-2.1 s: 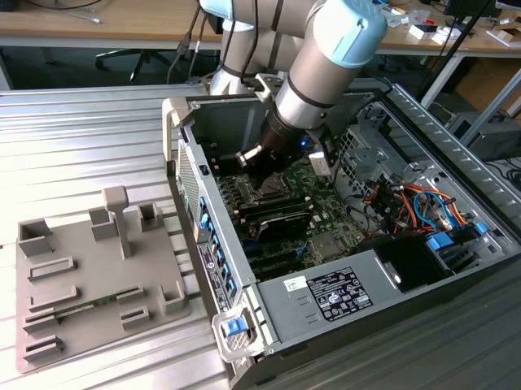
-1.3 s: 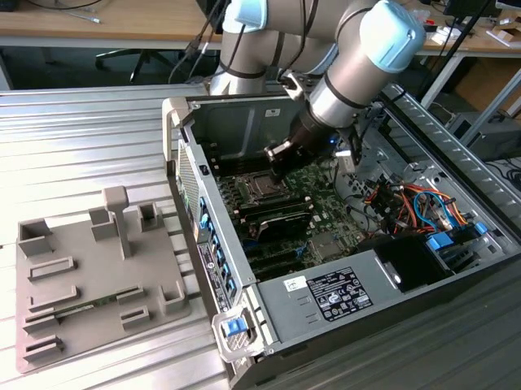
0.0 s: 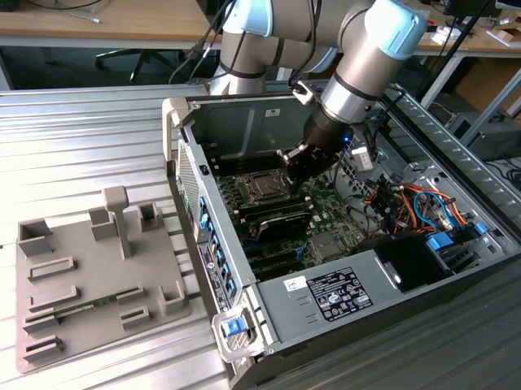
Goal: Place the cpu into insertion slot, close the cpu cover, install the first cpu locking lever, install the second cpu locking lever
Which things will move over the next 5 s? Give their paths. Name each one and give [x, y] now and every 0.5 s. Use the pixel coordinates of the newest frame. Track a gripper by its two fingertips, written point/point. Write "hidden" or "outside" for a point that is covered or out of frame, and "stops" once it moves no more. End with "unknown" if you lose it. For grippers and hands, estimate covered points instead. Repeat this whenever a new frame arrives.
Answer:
gripper: [294, 187]/[293, 187] [290, 186]/[290, 186] [292, 186]/[292, 186] [301, 185]/[301, 185] [301, 185]/[301, 185] [290, 188]/[290, 188] [293, 190]/[293, 190] [293, 192]/[292, 192] [287, 193]/[287, 193] [282, 195]/[281, 195] [276, 197]/[276, 197]

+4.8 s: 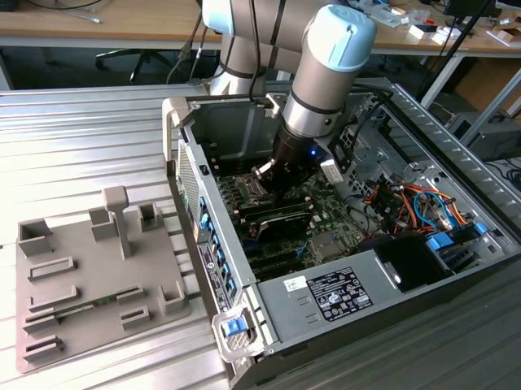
gripper: [278, 197]/[277, 197] [274, 198]/[274, 198] [271, 197]/[270, 197] [267, 197]/[267, 197] [261, 198]/[261, 198] [256, 199]/[256, 199] [255, 198]/[254, 198] stops

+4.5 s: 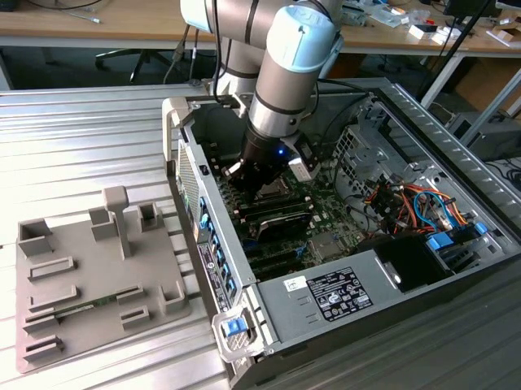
gripper: [252, 195]/[251, 195] [252, 195]/[252, 195] [253, 190]/[253, 191] [258, 188]/[258, 188] [270, 184]/[270, 184] [280, 182]/[280, 182] [293, 180]/[293, 180] [296, 184]/[296, 184] [294, 188]/[294, 188] [281, 192]/[280, 192] [271, 194]/[271, 194]

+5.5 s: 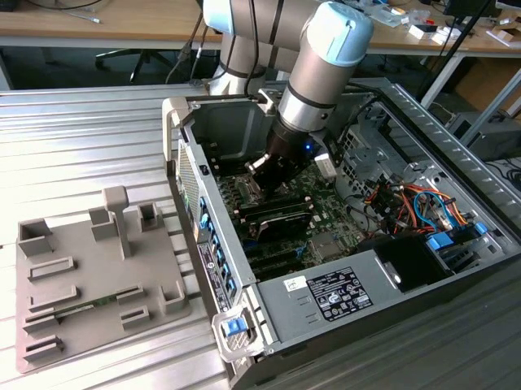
gripper: [268, 193]/[268, 193] [265, 195]/[265, 196] [263, 196]/[262, 196] [261, 197]/[261, 197] [261, 197]/[261, 197] [262, 197]/[261, 197] [264, 201]/[263, 201] [263, 201]/[263, 201] [263, 200]/[262, 200] [260, 198]/[259, 199] [258, 197]/[258, 197]

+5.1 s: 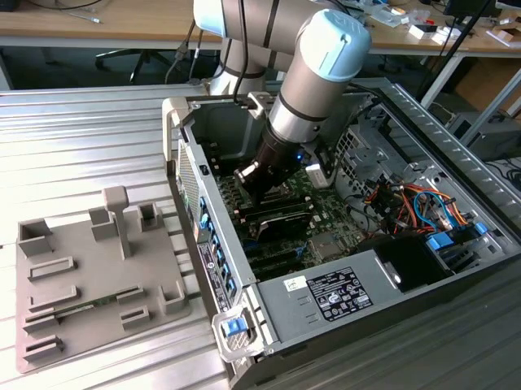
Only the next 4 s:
gripper: [258, 196]/[258, 196] [257, 195]/[257, 196] [257, 195]/[256, 195] [255, 195]/[255, 195] [256, 197]/[256, 198] [263, 194]/[263, 194] [273, 191]/[273, 191] [281, 188]/[281, 188] [284, 178]/[284, 179]

